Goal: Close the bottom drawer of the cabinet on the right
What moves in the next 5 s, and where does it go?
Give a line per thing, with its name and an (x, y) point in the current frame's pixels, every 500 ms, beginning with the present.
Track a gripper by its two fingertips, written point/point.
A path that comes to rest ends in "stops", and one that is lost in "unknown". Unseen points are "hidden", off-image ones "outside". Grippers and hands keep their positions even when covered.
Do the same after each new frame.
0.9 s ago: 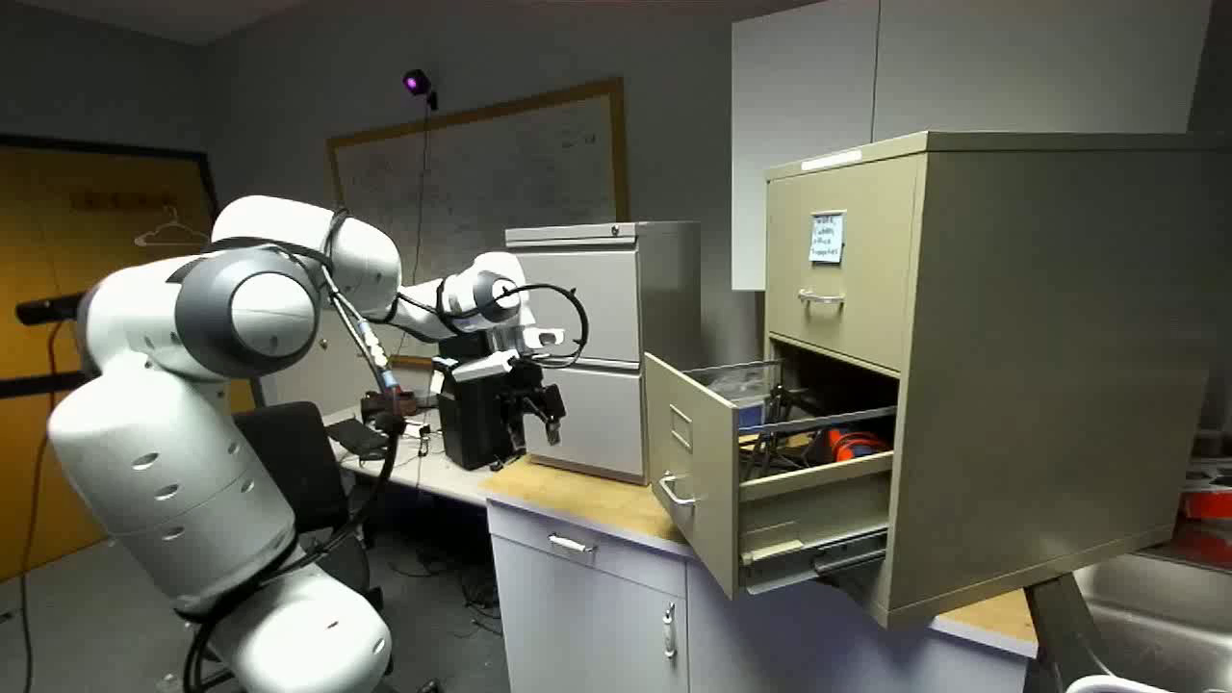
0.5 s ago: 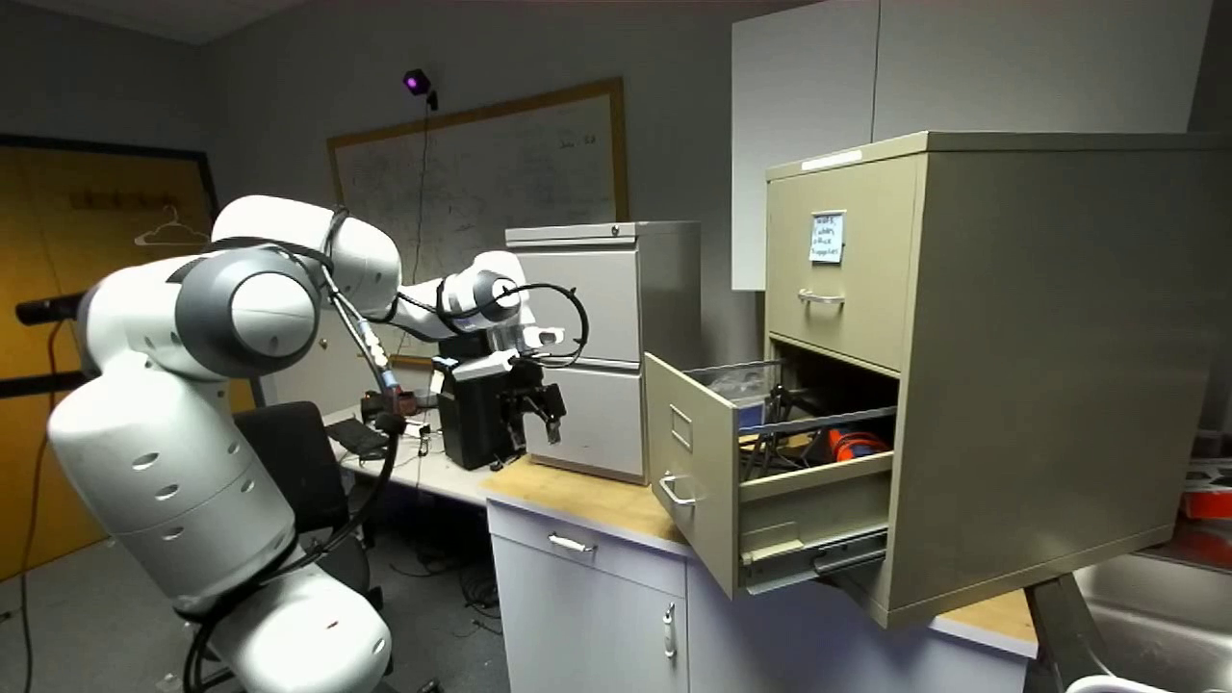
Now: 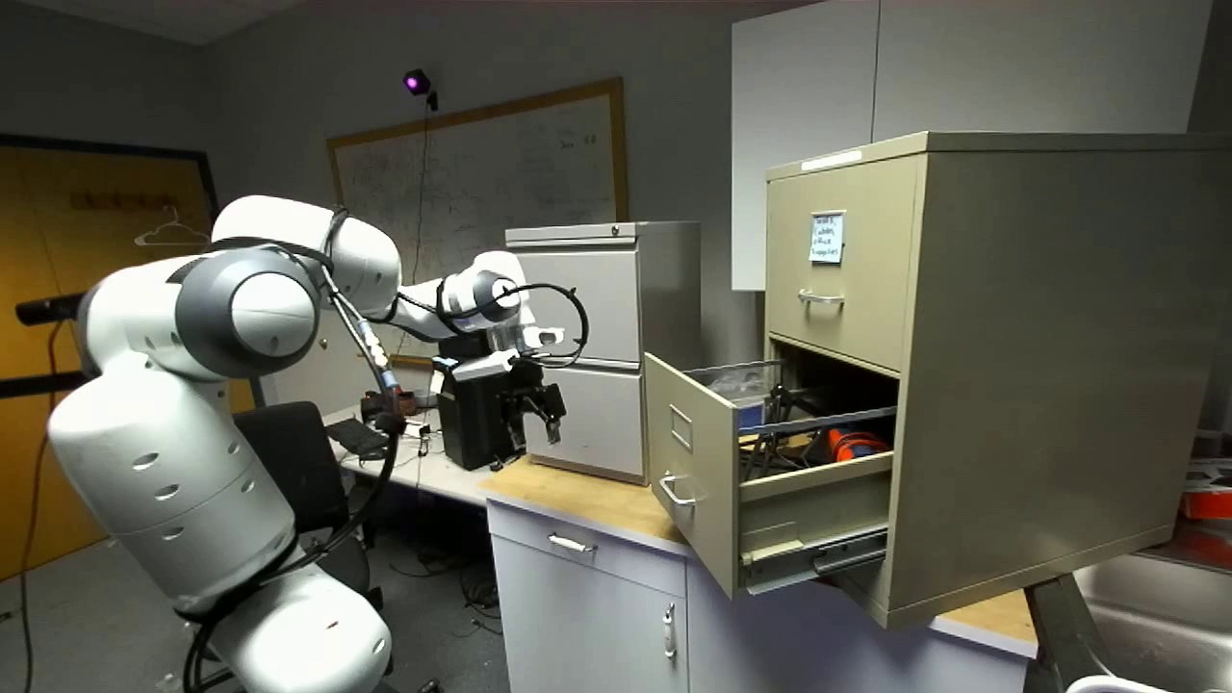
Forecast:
beige filing cabinet drawer: (774, 462) (774, 462) (774, 462) (774, 462) (789, 459) (827, 454) (851, 449) (855, 448) (859, 447) (864, 446) (870, 445)
gripper: (555, 442)/(523, 444) (564, 440)/(532, 445) (602, 419)/(581, 432) (622, 431)/(618, 435) (674, 405)/(674, 405) (731, 398)/(731, 398) (759, 396)/(759, 396) (768, 395)/(768, 395) (768, 394)/(768, 395) (762, 389)/(761, 389) (754, 389)/(754, 389)

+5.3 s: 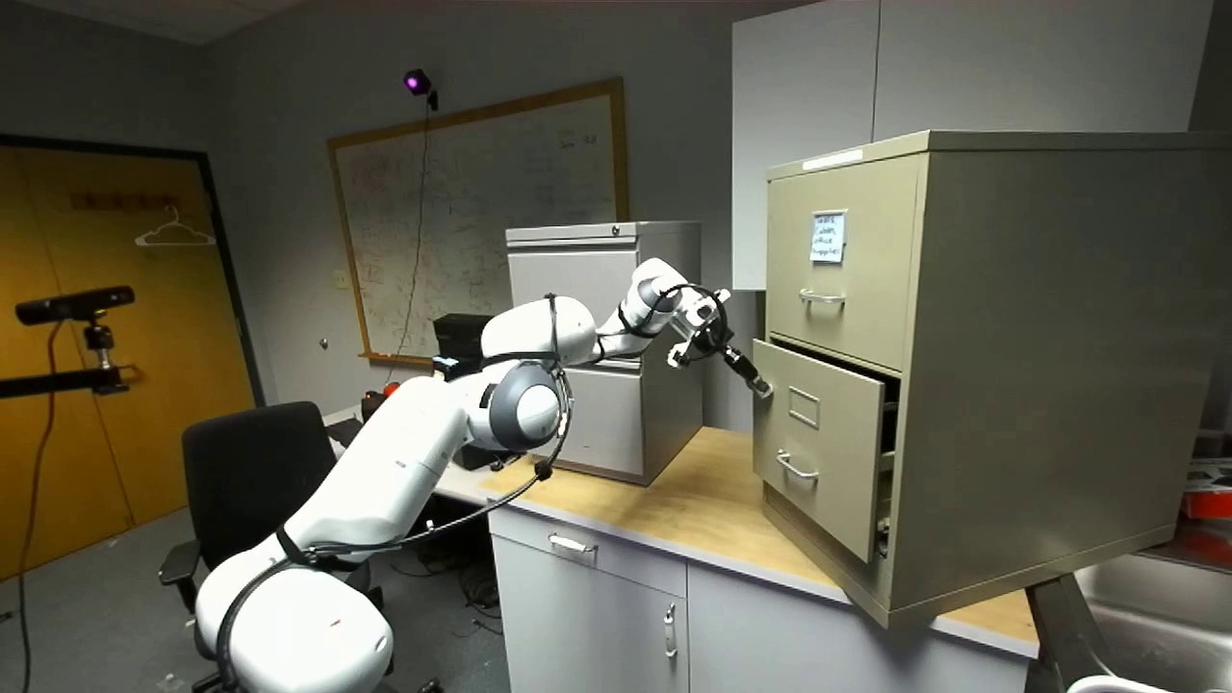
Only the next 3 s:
gripper: (768, 390)/(768, 390) (794, 385)/(794, 385) (802, 379)/(802, 379) (779, 390)/(779, 390) (765, 393)/(765, 393) (772, 394)/(772, 394) (779, 391)/(779, 391)

